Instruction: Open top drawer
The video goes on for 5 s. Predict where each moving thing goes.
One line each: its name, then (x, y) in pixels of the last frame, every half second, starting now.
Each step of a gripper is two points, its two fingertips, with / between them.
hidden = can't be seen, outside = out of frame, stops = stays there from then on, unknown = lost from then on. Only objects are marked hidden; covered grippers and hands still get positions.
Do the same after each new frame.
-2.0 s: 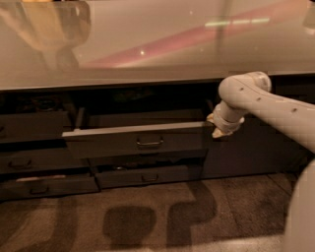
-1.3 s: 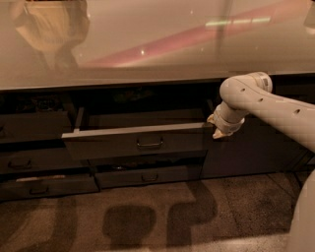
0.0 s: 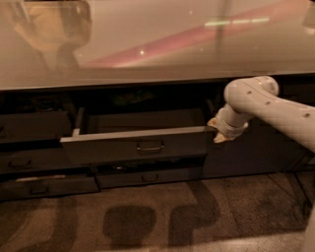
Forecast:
robot gripper: (208, 125)/(215, 142) (208, 125)/(215, 143) (208, 125)/(215, 143) (208, 126)/(215, 143) (206, 116)/(220, 144) (205, 104)/(224, 142) (205, 96)/(223, 133) (208, 107)/(216, 124) (211, 114)/(213, 117) (208, 116)/(211, 119) (201, 119)/(204, 123)

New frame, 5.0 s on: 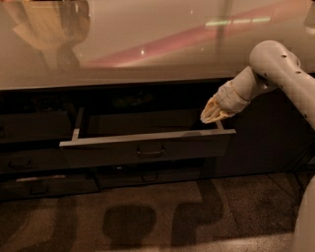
dark grey drawer: (148, 135) (148, 135) (148, 135) (148, 135) (148, 135) (148, 135) (148, 135) (148, 135) (148, 136) (149, 138) (149, 144)
green chip bag: (134, 96) (134, 96) (134, 96) (134, 96) (134, 96) (134, 96) (134, 96) (134, 96) (134, 97) (134, 101) (133, 107)
robot gripper: (201, 119)/(204, 123) (204, 121)/(206, 124) (206, 122)/(209, 125) (206, 123)/(209, 126) (207, 124)/(210, 127) (206, 124)/(209, 127) (207, 125)/(210, 127) (207, 125)/(210, 128) (206, 124)/(211, 130) (205, 121)/(213, 134) (201, 113)/(216, 142)

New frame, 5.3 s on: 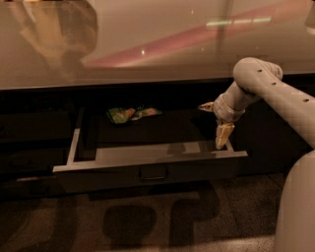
dark grey drawer: (150, 148) (150, 148) (150, 148) (149, 150) (150, 154) (151, 159) (151, 161) (151, 162) (152, 166) stops
green chip bag: (132, 112) (132, 112) (132, 112) (132, 113) (132, 117) (132, 123) (132, 125) (132, 126) (132, 129) stops
robot gripper: (199, 108)/(219, 148) (200, 106)/(220, 148) (200, 107)/(220, 149) (203, 111)/(223, 153) (204, 114)/(227, 159) (205, 117)/(233, 167) (205, 118)/(234, 169) (214, 124)/(238, 175) (217, 128)/(245, 183) (207, 124)/(234, 177) (182, 125)/(212, 177)

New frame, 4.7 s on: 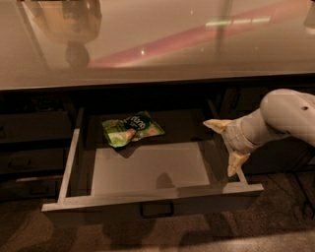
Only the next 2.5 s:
dark grey drawer: (152, 167) (152, 167) (152, 167) (152, 172) (155, 189) (157, 202)
green chip bag: (132, 129) (132, 129) (132, 129) (132, 134) (133, 151) (133, 164)
robot gripper: (203, 123)/(230, 176) (182, 127)/(212, 178) (182, 130)/(213, 182) (182, 141)/(212, 190) (187, 156)/(222, 209) (192, 168)/(228, 224)

